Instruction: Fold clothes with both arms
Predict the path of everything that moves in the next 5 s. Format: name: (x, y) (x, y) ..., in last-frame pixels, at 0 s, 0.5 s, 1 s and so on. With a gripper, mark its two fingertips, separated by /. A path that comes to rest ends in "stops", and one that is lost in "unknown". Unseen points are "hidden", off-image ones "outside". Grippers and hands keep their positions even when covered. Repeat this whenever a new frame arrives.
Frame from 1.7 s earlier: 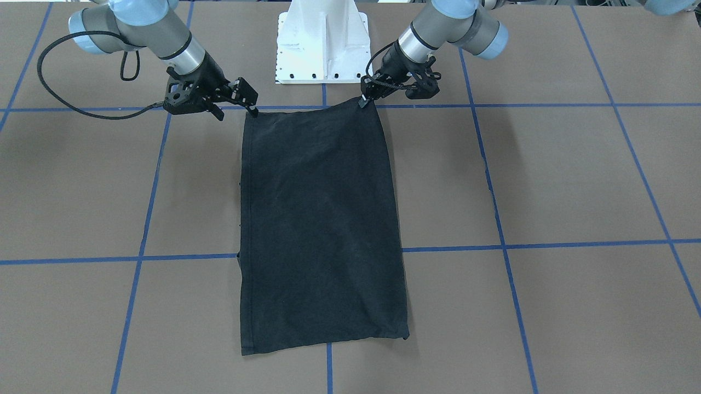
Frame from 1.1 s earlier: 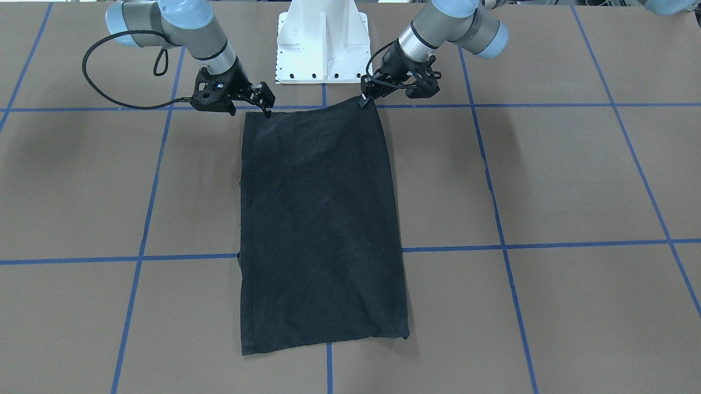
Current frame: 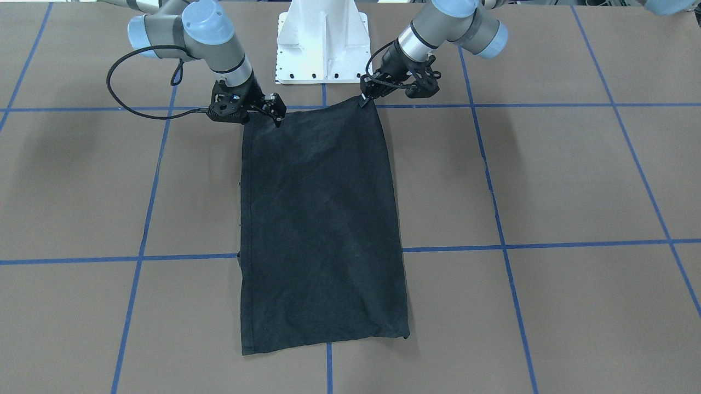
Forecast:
robot's right gripper: (278, 125)/(246, 122) (276, 125)/(244, 122) (274, 125)/(248, 123) (267, 126)/(260, 125) (264, 125)/(264, 125) (272, 125)/(250, 124) (270, 125)/(245, 123) (270, 122)/(241, 119) (271, 121)/(242, 117) (271, 120)/(243, 117) (269, 121)/(248, 118)

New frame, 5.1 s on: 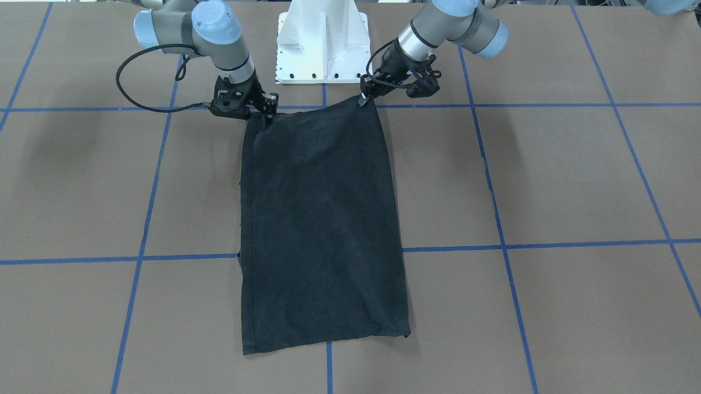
dark garment: (321, 229) (321, 229) (321, 229) (321, 224) (323, 204) (324, 184) (325, 168) (325, 179) (327, 197) (329, 218) (331, 225)
robot's left gripper: (360, 105)/(360, 105) (360, 105)/(360, 105) (360, 105)/(360, 105) (360, 103)/(359, 103) (373, 92)/(372, 92) (369, 75)/(369, 75) (359, 51)/(358, 51) (361, 69)/(360, 69) (370, 149)/(369, 149) (398, 210)/(398, 210) (402, 243)/(402, 243)
robot's right gripper: (269, 121)/(249, 118) (267, 119)/(260, 119) (269, 119)/(263, 118) (269, 117)/(268, 117) (266, 99)/(265, 99) (258, 73)/(256, 73) (254, 67)/(253, 66) (259, 93)/(258, 93) (264, 152)/(262, 151) (266, 208)/(264, 207) (259, 229)/(258, 228)

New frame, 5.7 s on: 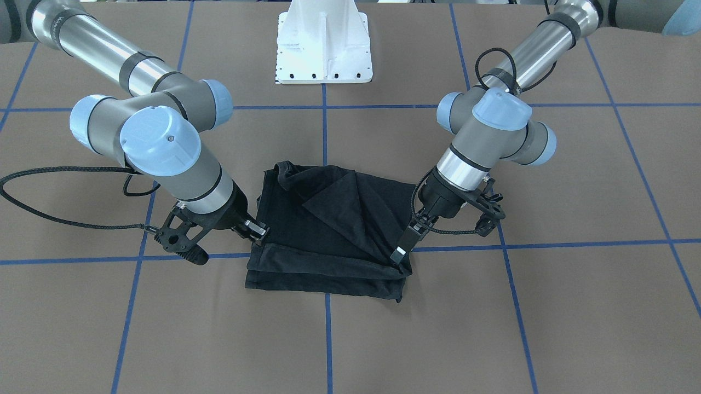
robot's left gripper: (403, 252)/(395, 260) (438, 259)/(424, 278) (483, 234)/(465, 245) (502, 208)/(483, 215) stops
robot's right gripper: (261, 241)/(248, 235) (278, 243)/(243, 226) (338, 209)/(298, 205) (365, 176)/(330, 182) (359, 168)/(336, 173) (352, 172)/(339, 175) (355, 172)/(344, 175) (356, 174)/(344, 177) (360, 173)/(349, 175) (358, 175)/(346, 178) (353, 177)/(349, 178)

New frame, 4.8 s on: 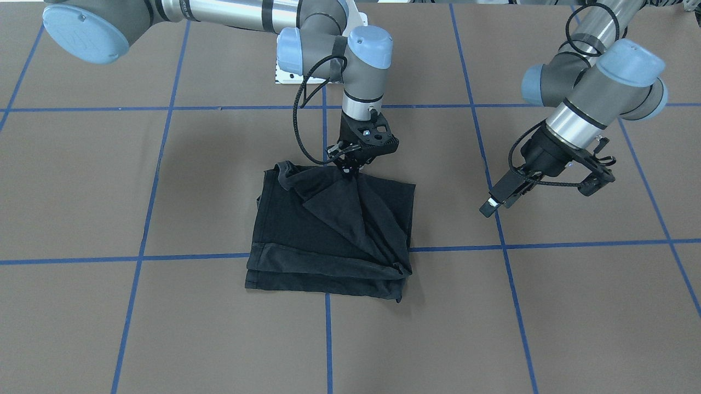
dark garment: (332, 232) (332, 232) (332, 232) (331, 233) (325, 237) (320, 242) stops
robot's left gripper: (502, 206)/(483, 214) (500, 206)/(481, 214) (497, 207)/(478, 214) (491, 207)/(471, 215) (487, 207)/(467, 216) (485, 208)/(465, 216) (505, 204)/(482, 207) (588, 220)/(547, 218) (675, 230)/(626, 227) outside/(690, 212) outside
robot's right gripper: (355, 176)/(347, 178) (352, 178)/(351, 178) (338, 190)/(338, 190) (287, 241)/(286, 241) (247, 272)/(246, 272) (258, 280)/(239, 281) (246, 270)/(196, 273) (136, 234)/(81, 239) outside outside outside

